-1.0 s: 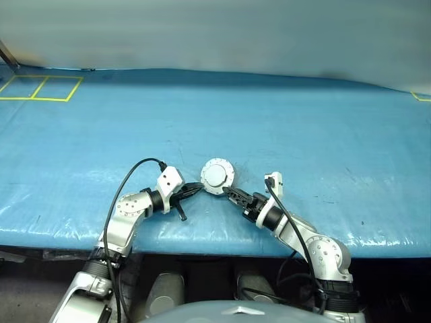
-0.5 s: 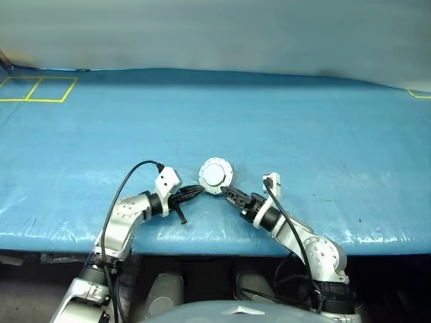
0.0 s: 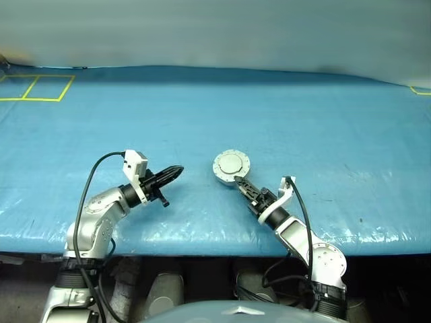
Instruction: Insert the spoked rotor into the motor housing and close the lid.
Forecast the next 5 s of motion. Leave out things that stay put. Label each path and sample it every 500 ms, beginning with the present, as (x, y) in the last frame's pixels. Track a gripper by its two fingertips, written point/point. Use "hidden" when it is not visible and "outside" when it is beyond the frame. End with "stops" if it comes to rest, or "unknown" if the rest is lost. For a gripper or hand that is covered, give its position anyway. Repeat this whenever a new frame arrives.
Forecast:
round silver motor housing: (231, 168) (215, 158) (203, 149) (201, 151) (200, 152) (197, 155) (204, 164) (202, 162) (153, 147) (139, 151) (137, 155)
left gripper: (183, 167)/(184, 169) (189, 161)/(185, 163) (196, 155)/(187, 157) (204, 147)/(196, 155) (204, 143)/(199, 155) (200, 146)/(196, 159) (208, 159)/(203, 169) (206, 159)/(202, 169) (159, 143)/(151, 153) (150, 146)/(139, 153) (113, 150)/(98, 162)
right gripper: (234, 176)/(236, 184) (221, 170)/(224, 177) (211, 166)/(215, 172) (209, 167)/(214, 174) (208, 166)/(213, 174) (206, 166)/(211, 175) (213, 157)/(218, 169) (211, 157)/(216, 168) (235, 157)/(253, 159) (232, 162)/(253, 161) (226, 166)/(247, 164)

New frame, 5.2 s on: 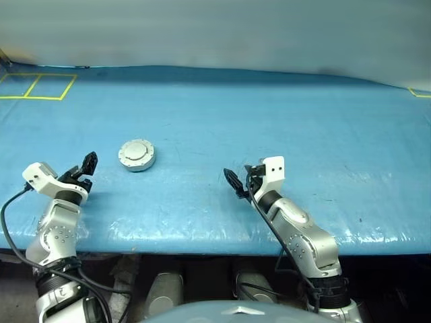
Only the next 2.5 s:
left gripper: (94, 151)/(77, 166) (160, 161)/(139, 159) (203, 175)/(182, 163) (202, 176)/(181, 163) (199, 177)/(179, 164) (199, 178)/(178, 164)
right gripper: (224, 168)/(244, 166) (233, 175)/(256, 169) (238, 180)/(263, 172) stops

